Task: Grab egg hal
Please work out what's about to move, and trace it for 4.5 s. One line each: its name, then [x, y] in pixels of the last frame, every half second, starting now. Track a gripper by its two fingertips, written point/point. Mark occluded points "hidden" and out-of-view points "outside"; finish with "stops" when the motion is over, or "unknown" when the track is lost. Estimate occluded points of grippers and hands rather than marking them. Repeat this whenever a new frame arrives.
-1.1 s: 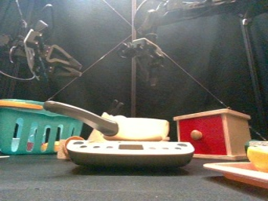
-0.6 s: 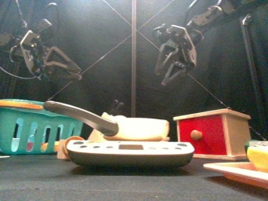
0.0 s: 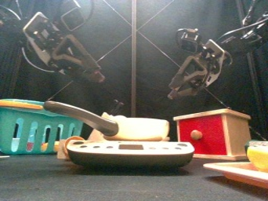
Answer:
white egg half: [119, 121] [119, 121] [119, 121] [120, 121] [120, 120] [120, 121] hidden [121, 120] [126, 121] [120, 121]
left gripper: [103, 78]/[100, 81] [109, 102]/[113, 102] [114, 121]/[123, 119] [112, 122]/[122, 121] [112, 123]/[122, 121] [112, 123]/[121, 122] [112, 124]/[122, 123] [114, 124]/[122, 122] [116, 124]/[123, 121] [118, 121]/[127, 119]
right gripper: [170, 87]/[170, 98] [174, 89]/[173, 99] [177, 90]/[175, 101] [177, 90]/[176, 101] [177, 92]/[176, 103] [177, 94]/[176, 104] [178, 95]/[176, 105] stops

